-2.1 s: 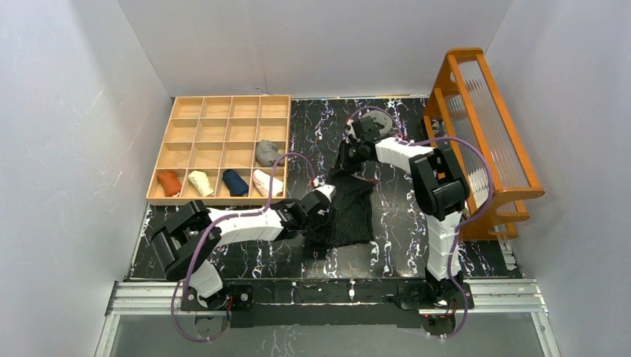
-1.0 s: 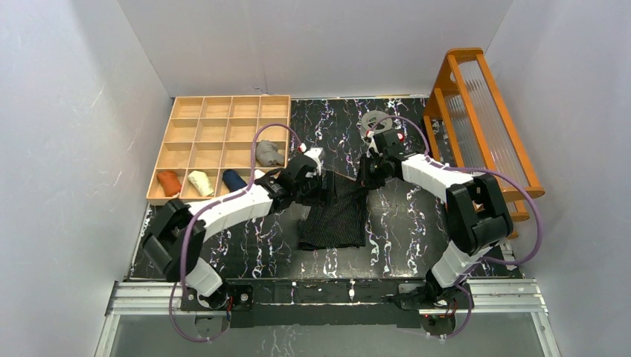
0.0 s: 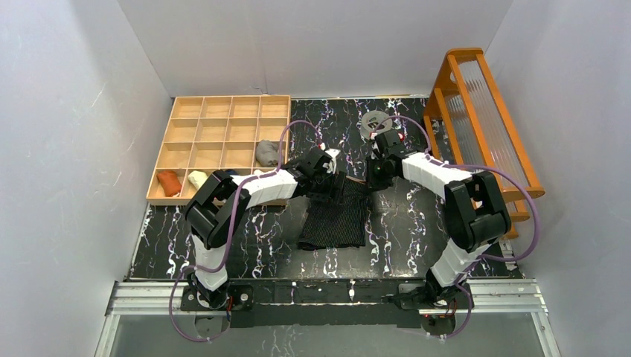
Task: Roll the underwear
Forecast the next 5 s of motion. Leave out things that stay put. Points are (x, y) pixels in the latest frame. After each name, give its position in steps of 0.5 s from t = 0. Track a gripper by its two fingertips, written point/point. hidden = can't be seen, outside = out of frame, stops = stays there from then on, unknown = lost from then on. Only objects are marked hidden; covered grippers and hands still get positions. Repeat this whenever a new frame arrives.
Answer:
robot's left gripper: (325, 198)/(342, 202) (324, 198)/(341, 202) (324, 196)/(343, 200) (323, 205)/(341, 211) (321, 234)/(335, 240) (313, 246)/(323, 251) (311, 243)/(325, 250) (313, 230)/(331, 237) (303, 221)/(323, 226) stops
robot's right gripper: (365, 191)/(365, 191) (357, 204)/(358, 204) (359, 196)/(367, 197) (363, 186)/(372, 191) (366, 184)/(367, 184) (366, 176)/(367, 176) (365, 174)/(370, 175) (361, 182)/(368, 184) (351, 225)/(357, 227) (352, 230)/(358, 233) (356, 233)/(356, 233)

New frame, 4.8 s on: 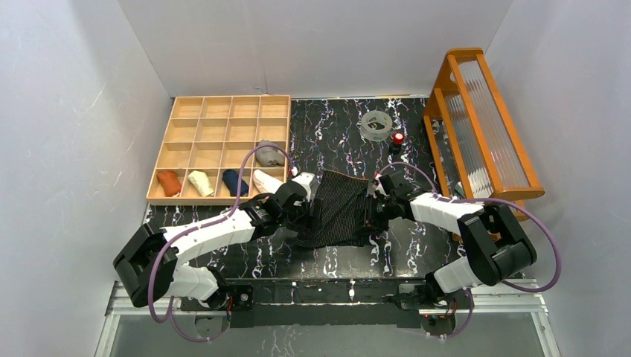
robot's left gripper: (302, 221)/(322, 226) (302, 221)/(322, 227) (302, 222)/(322, 227) (303, 223)/(323, 229) (303, 223)/(324, 229) (303, 223)/(324, 229) (299, 219)/(322, 225) (296, 217)/(320, 223) (295, 216)/(319, 222) (295, 217)/(319, 222) (290, 213)/(314, 216)
robot's right gripper: (353, 232)/(356, 233) (358, 235)/(358, 235) (360, 237)/(367, 240) (367, 198)/(374, 201) (363, 185)/(363, 185) (360, 187)/(362, 187) (362, 182)/(372, 187) (361, 203)/(368, 207) (361, 188)/(368, 193) (362, 187)/(362, 187) (360, 178)/(360, 178)

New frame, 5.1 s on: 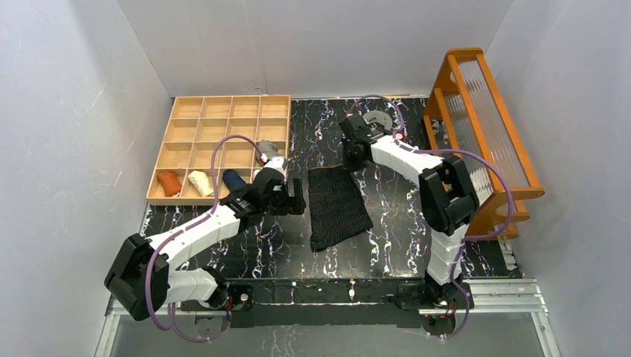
black pinstriped underwear: (336, 207) (330, 208) (324, 210) (321, 211) stops
robot's left gripper: (280, 204)/(305, 204) (271, 199)/(295, 195) (257, 201)/(278, 194) (248, 202)/(268, 194) (245, 202)/(265, 193) (245, 202)/(265, 194) (248, 203)/(269, 194) (276, 203)/(295, 198) (294, 218)/(311, 216) (298, 225)/(314, 223) (297, 226)/(313, 223)
robot's right gripper: (349, 170)/(349, 170) (329, 171)/(329, 171) (310, 175)/(310, 175) (300, 186)/(300, 186) (296, 188)/(296, 188) (292, 188)/(292, 188) (290, 183)/(302, 182) (336, 190)/(350, 193) (337, 210)/(351, 209) (333, 220)/(342, 206) (335, 219)/(340, 207)

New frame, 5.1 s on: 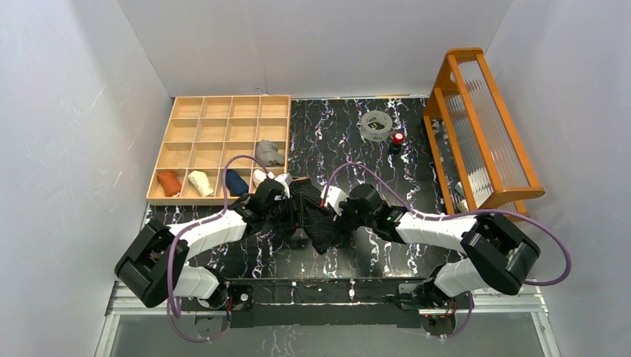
robot's right gripper: (337, 218)/(340, 209) (339, 213)/(340, 213) (338, 210)/(338, 210) (331, 218)/(331, 218) (324, 228)/(324, 228) (317, 232)/(317, 232) (312, 236)/(312, 236) (306, 238)/(312, 234) (326, 210)/(330, 209) (326, 224)/(327, 224) (327, 233)/(327, 233)

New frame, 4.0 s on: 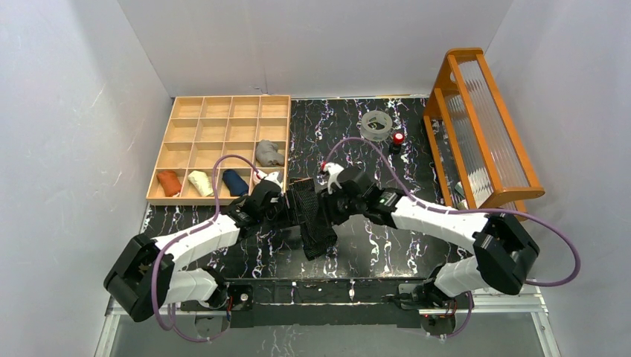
black pinstriped underwear: (313, 218) (314, 219) (316, 220) (317, 221) (319, 221) (320, 222) (322, 223) (324, 224) (325, 225) stops
robot's left gripper: (292, 221)/(306, 218) (298, 228)/(315, 224) (296, 227)/(315, 223) (291, 206)/(313, 202) (305, 199)/(315, 198) (308, 199)/(318, 197) (312, 197)/(314, 197) (318, 186)/(320, 185) (314, 188)/(316, 188) (305, 187)/(315, 185) (309, 184)/(321, 180)
robot's right gripper: (314, 222)/(321, 218) (328, 223)/(329, 223) (326, 232)/(327, 232) (346, 240)/(346, 240) (354, 240)/(354, 240) (354, 240)/(354, 240) (352, 240)/(352, 240) stops

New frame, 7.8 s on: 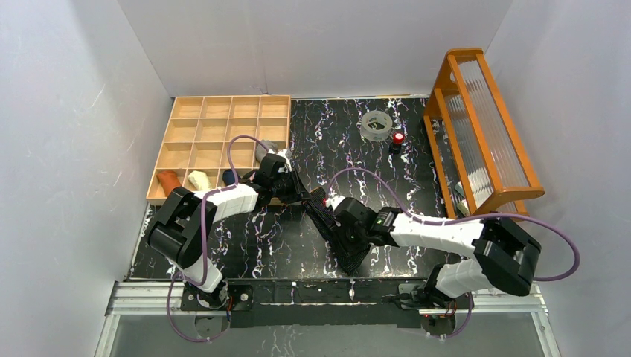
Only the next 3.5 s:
black pinstriped underwear: (337, 232) (338, 230) (339, 228) (340, 226) (341, 224) (342, 222) stops
robot's left gripper: (307, 197)/(310, 196) (307, 197)/(310, 196) (307, 198)/(310, 197) (305, 200)/(308, 199) (302, 197)/(310, 195) (327, 200)/(332, 199) (317, 204)/(321, 204) (310, 192)/(327, 191)
robot's right gripper: (341, 252)/(346, 248) (343, 246)/(343, 246) (343, 248)/(343, 248) (338, 264)/(339, 264) (330, 256)/(338, 251) (341, 253)/(347, 252) (347, 253)/(352, 253) (359, 226)/(363, 226)

